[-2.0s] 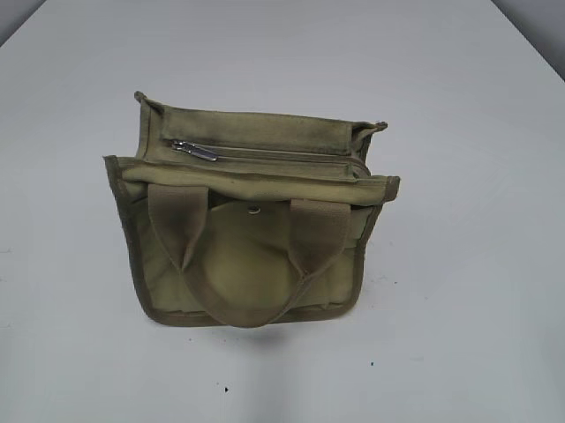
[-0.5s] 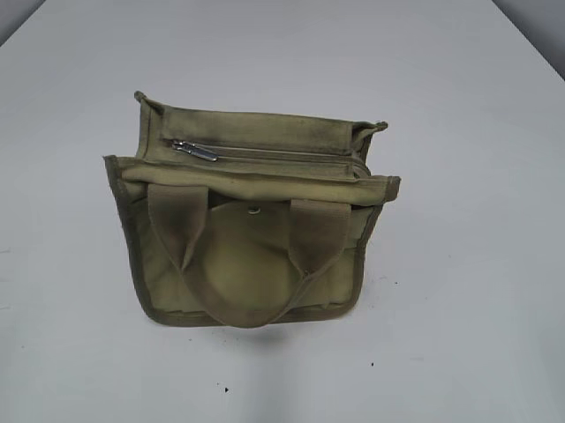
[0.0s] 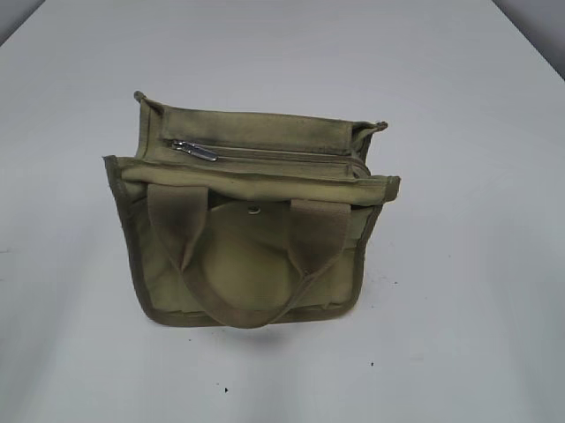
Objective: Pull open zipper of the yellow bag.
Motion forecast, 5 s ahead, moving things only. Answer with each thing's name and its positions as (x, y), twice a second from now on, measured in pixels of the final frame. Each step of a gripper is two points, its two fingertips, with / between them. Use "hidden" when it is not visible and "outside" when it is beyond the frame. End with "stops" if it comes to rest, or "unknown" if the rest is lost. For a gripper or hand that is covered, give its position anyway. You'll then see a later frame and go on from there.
robot's left gripper: outside (57, 138)/(79, 105) (126, 139)/(144, 106) (177, 133)/(199, 106) (198, 113)/(200, 111) (199, 112)/(201, 110) (199, 114)/(201, 112) (204, 113)/(206, 111) (206, 111)/(207, 109) (188, 105)/(200, 90) outside
robot's right gripper: outside (446, 180)/(481, 143) (282, 118)/(309, 83) (249, 112)/(276, 78) (228, 122)/(246, 89) (192, 142)/(207, 110) (203, 167)/(207, 158) (245, 169)/(245, 169) (424, 177)/(424, 176) (397, 175)/(429, 162) outside

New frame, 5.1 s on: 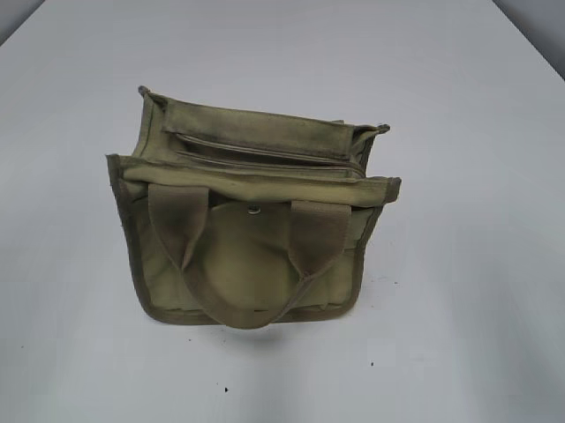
robot's right gripper: outside outside outside outside (151, 63)/outside outside stops

